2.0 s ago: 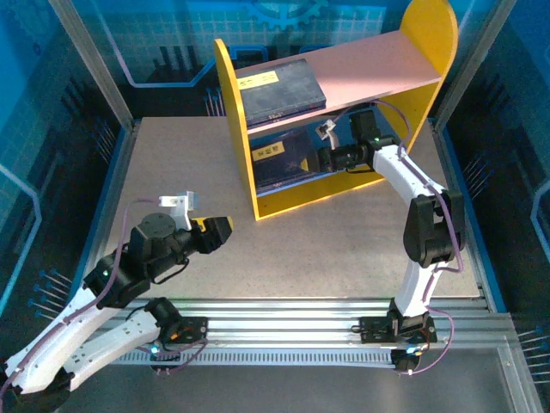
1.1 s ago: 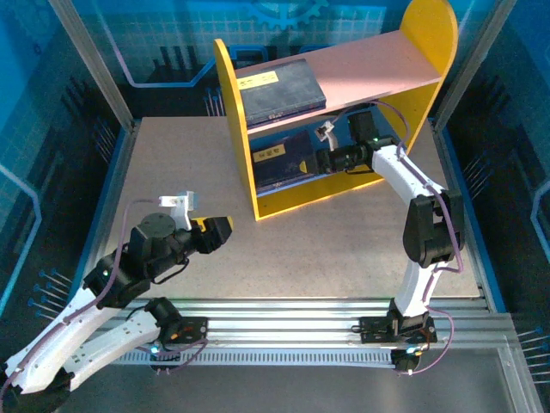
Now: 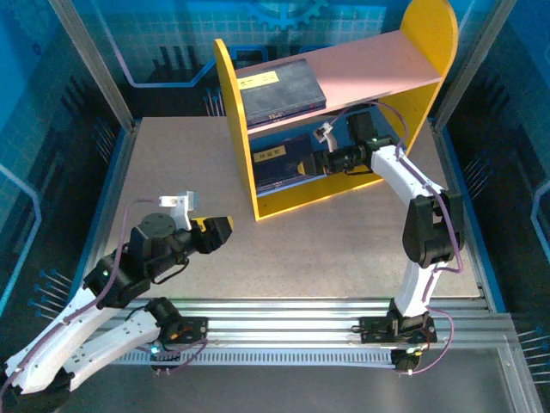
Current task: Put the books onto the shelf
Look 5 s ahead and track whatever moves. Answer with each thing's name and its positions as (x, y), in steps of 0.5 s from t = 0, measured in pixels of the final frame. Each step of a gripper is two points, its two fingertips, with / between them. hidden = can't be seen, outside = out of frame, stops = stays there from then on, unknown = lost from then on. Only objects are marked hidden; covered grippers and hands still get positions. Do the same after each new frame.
robot's right gripper: (299, 170)/(306, 169) (299, 169)/(307, 168) (304, 166)/(313, 165) (305, 163)/(314, 162) (305, 161)/(313, 160) (303, 158)/(312, 157) (303, 156)/(311, 155) (302, 155)/(311, 155) (303, 161)/(312, 161) (306, 166)/(315, 165) (306, 166)/(315, 165)

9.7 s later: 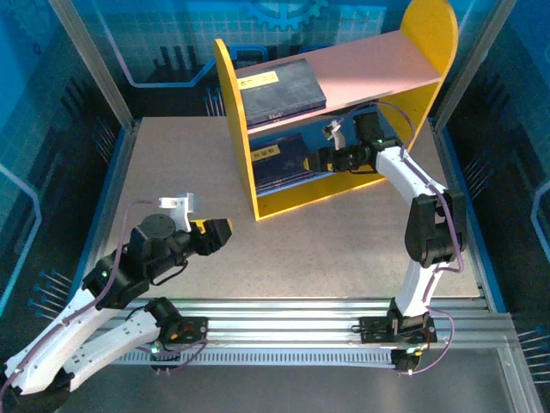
robot's left gripper: (213, 221)/(230, 221) (213, 221)/(230, 221) (213, 221)/(230, 221) (213, 221)/(230, 221) (213, 221)/(230, 221) (213, 221)/(229, 221) (209, 220)/(229, 220) (182, 197)/(217, 195) (161, 186)/(197, 181) (161, 206)/(193, 201) (164, 199)/(194, 193)
robot's right gripper: (305, 165)/(315, 165) (306, 162)/(316, 161) (306, 163)/(316, 162) (306, 163)/(316, 163) (305, 166)/(315, 165) (305, 169)/(315, 168) (312, 167)/(325, 164) (332, 177)/(356, 174) (371, 174)/(402, 176) (376, 191)/(407, 192) (371, 191)/(402, 191)

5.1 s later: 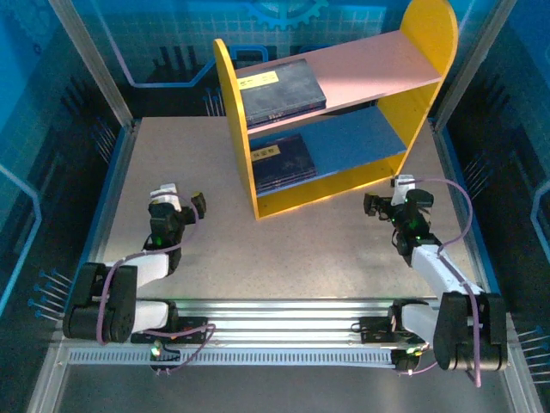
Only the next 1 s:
robot's right gripper: (371, 194)/(401, 193) (369, 194)/(399, 194) (351, 197)/(378, 191)

